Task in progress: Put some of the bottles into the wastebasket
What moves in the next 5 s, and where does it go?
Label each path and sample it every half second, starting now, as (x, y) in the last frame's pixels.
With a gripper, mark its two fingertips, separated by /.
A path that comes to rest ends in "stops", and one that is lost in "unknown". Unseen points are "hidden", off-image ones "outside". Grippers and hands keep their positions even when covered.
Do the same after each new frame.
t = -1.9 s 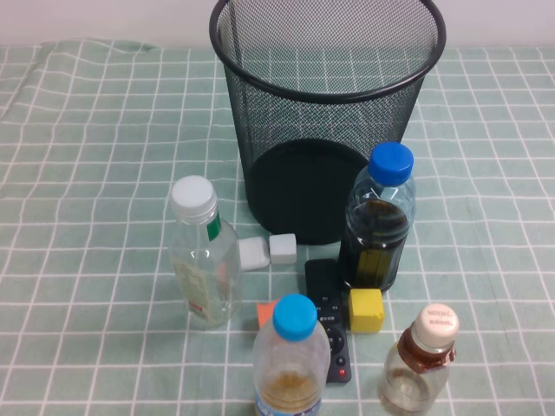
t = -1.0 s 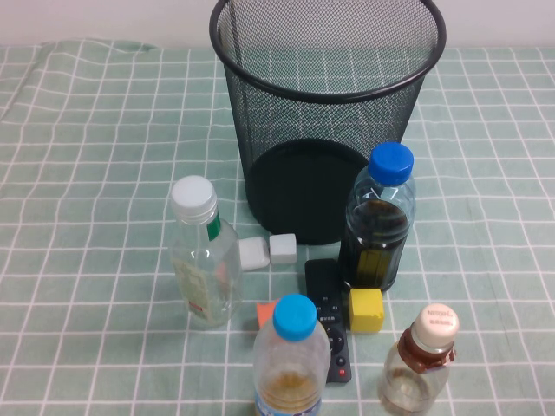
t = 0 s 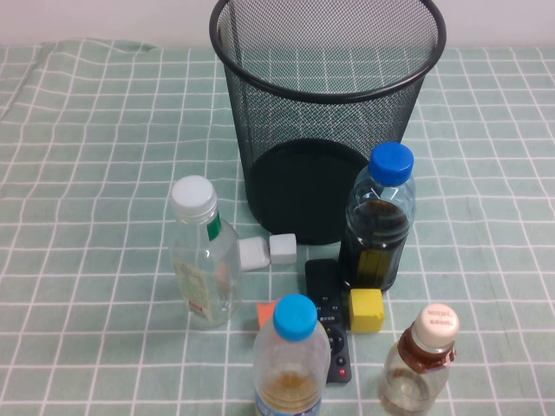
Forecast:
clear bottle with white cap and green label: (206, 256) (206, 256) (206, 256) (206, 256) (206, 256) (206, 256) (182, 256) (118, 201) (123, 70) (268, 29) (310, 63)
left gripper: outside outside (134, 218)/(143, 224) (134, 195)/(203, 230) (162, 165)/(231, 192) (175, 173)/(242, 191) (156, 179)/(221, 193) (104, 98)/(169, 116) outside outside (319, 0)/(356, 3)

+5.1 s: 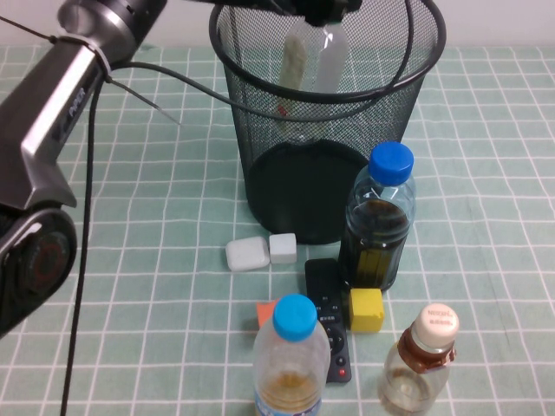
clear bottle with white cap and green label: (312, 73) (312, 103) (311, 133) (311, 151) stops

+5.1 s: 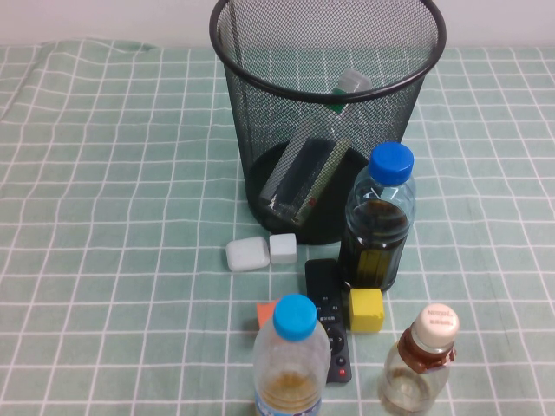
Nescafe bottle with cream cap and brown label: (419, 361) (419, 361) (419, 361) (419, 361) (419, 361) (419, 361) (419, 361) (419, 361) (419, 361) (416, 356) (422, 342)
right gripper: outside outside (526, 273)/(538, 261) (470, 359)/(495, 332) (449, 386)/(497, 339) (428, 368)/(478, 321) (416, 362)/(474, 310) (402, 345)/(464, 299) (387, 332)/(449, 291) (377, 318)/(426, 285) (379, 294)/(415, 272)

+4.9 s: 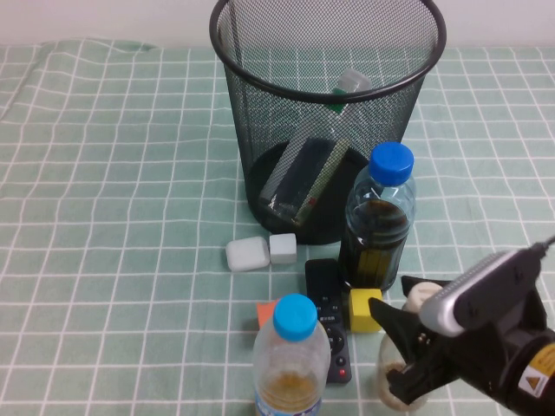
Nescafe bottle with cream cap and brown label: (411, 348) (468, 315) (522, 50) (379, 23) (307, 66) (276, 81) (284, 101) stops
right gripper: (370, 304)/(403, 282) (415, 255)/(464, 232) outside outside (287, 4)/(326, 0) outside outside outside outside outside outside

